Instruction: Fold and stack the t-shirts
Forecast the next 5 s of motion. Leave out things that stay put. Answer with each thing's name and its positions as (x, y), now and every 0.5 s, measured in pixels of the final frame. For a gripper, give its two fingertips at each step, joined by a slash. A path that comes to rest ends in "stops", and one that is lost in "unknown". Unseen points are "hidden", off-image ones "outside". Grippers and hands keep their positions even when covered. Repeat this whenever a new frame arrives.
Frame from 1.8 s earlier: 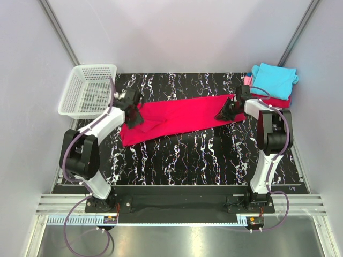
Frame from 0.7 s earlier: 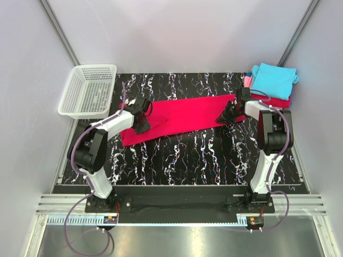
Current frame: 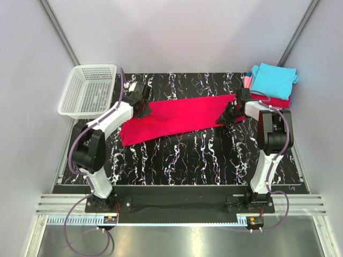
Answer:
red t-shirt: (180, 117) (180, 117) (180, 117) (181, 118) (184, 119) (185, 122) (178, 129) (174, 131) stops
robot's left gripper: (146, 115)/(146, 115) (145, 112)/(156, 109) (142, 113)/(154, 110) (145, 125)/(157, 122) (140, 120)/(152, 116) (141, 110)/(154, 106) (142, 101)/(153, 95) (147, 93)/(156, 87) (141, 85)/(151, 78) (134, 129)/(146, 122) (135, 135)/(147, 128)
robot's right gripper: (216, 122)/(217, 122) (216, 121)/(216, 121) (217, 110)/(218, 111) (220, 108)/(223, 108) (226, 113)/(228, 113) (227, 125)/(229, 125) (212, 144)/(213, 144) (199, 143)/(201, 143) (196, 109)/(201, 109) (168, 99)/(170, 100) (161, 113)/(162, 113)

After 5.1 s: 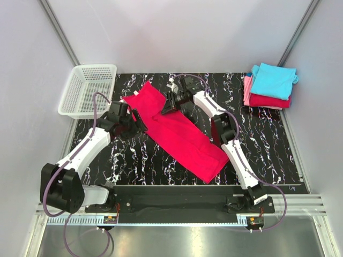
red t-shirt: (173, 132) (173, 127) (183, 117) (183, 117) (183, 117) (185, 117) (186, 117) (186, 120) (184, 122) (181, 125) (176, 129)
robot's left gripper: (135, 135)/(147, 129) (134, 136)/(146, 130) (139, 138)/(151, 133) (188, 148)/(192, 147) (199, 151)/(204, 151) (184, 162)/(189, 162) (167, 179)/(172, 180) (167, 174)/(173, 175) (185, 159)/(192, 160) (183, 162)/(190, 163) (166, 171)/(173, 173)
robot's right gripper: (161, 114)/(162, 114) (162, 110)/(165, 110) (173, 100)/(177, 100) (175, 100)/(179, 99) (176, 100)/(179, 99) (183, 97)/(186, 97) (185, 96)/(187, 97) (184, 101)/(185, 101) (181, 103)/(182, 103) (180, 104)/(181, 104) (179, 107)/(180, 107)

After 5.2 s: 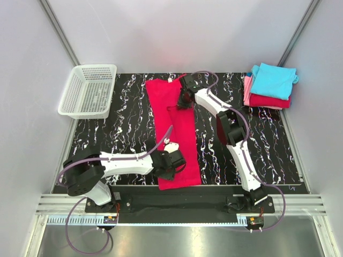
red t-shirt: (174, 132) (173, 135) (173, 135) (173, 135) (179, 128) (182, 123) stops
robot's left gripper: (163, 175)/(170, 177) (157, 176)/(164, 178) (149, 164)/(158, 163) (144, 162)/(154, 161) (143, 162)/(153, 161) (144, 162)/(154, 160) (143, 154)/(153, 151) (154, 148)/(163, 146) (153, 157)/(161, 154) (155, 162)/(163, 159) (157, 164)/(164, 161)
robot's right gripper: (179, 109)/(179, 109) (176, 106)/(178, 107) (169, 94)/(173, 93) (169, 108)/(173, 107) (174, 102)/(181, 101) (178, 96)/(184, 96) (192, 91)/(197, 91) (205, 145)/(210, 145) (201, 166)/(205, 166) (195, 168)/(200, 169) (193, 172)/(198, 173)

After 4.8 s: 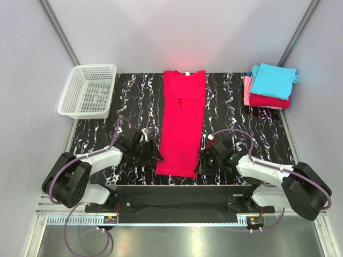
red t-shirt: (182, 122) (182, 122) (182, 122) (182, 123) (183, 130) (183, 132) (183, 126) (186, 118) (187, 112) (187, 108) (187, 108)
robot's left gripper: (157, 163)/(164, 160) (156, 166)/(163, 163) (156, 169)/(161, 167) (159, 169)/(159, 169) (156, 177)/(156, 177) (158, 176)/(158, 176) (162, 161)/(162, 161) (169, 137)/(169, 137) (172, 112)/(172, 112) (160, 114)/(166, 113) (165, 117)/(172, 114)
robot's right gripper: (195, 172)/(200, 173) (190, 172)/(195, 173) (190, 173)/(194, 173) (194, 175)/(194, 175) (200, 184)/(200, 184) (200, 183)/(200, 183) (203, 168)/(203, 168) (210, 136)/(210, 136) (207, 111)/(207, 111) (201, 98)/(214, 99) (204, 114)/(216, 115)

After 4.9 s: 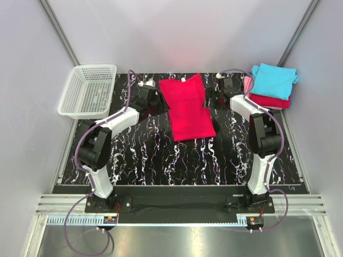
red t-shirt: (187, 108) (187, 108) (187, 108) (187, 108) (187, 109) (190, 114) (193, 128) (193, 138) (194, 133) (195, 127) (197, 123)
robot's left gripper: (163, 111)/(170, 108) (173, 148)/(179, 145) (172, 146)/(178, 143) (172, 141)/(175, 138) (175, 138)/(176, 137) (174, 140)/(174, 140) (167, 153)/(167, 153) (165, 161)/(165, 161) (169, 150)/(169, 150) (173, 132)/(173, 132) (174, 112)/(174, 112)
robot's right gripper: (204, 106)/(216, 108) (206, 129)/(217, 131) (206, 132)/(216, 135) (206, 130)/(216, 133) (208, 131)/(212, 132) (211, 138)/(211, 138) (200, 166)/(200, 166) (209, 168)/(209, 168) (214, 153)/(214, 153) (218, 133)/(218, 133) (219, 114)/(219, 114)

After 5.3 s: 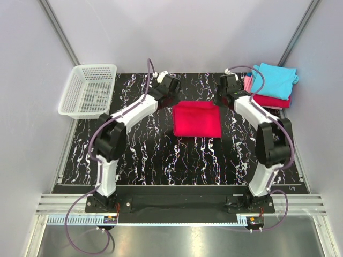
red t-shirt: (197, 119) (191, 115) (185, 112) (180, 109) (180, 110) (180, 116) (180, 131) (185, 136) stops
robot's left gripper: (175, 102)/(175, 102) (170, 96)/(170, 96) (156, 88)/(166, 82) (168, 100)/(172, 97) (171, 117)/(173, 116) (164, 127)/(166, 127) (155, 141)/(158, 141) (147, 140)/(150, 139) (165, 131)/(168, 130) (173, 129)/(175, 128) (166, 136)/(168, 136)
robot's right gripper: (216, 103)/(216, 103) (215, 94)/(222, 96) (212, 99)/(218, 101) (204, 103)/(209, 104) (190, 108)/(193, 109) (191, 118)/(194, 119) (197, 141)/(200, 142) (205, 147)/(208, 148) (205, 133)/(213, 135) (193, 134)/(200, 135) (194, 137)/(199, 138)

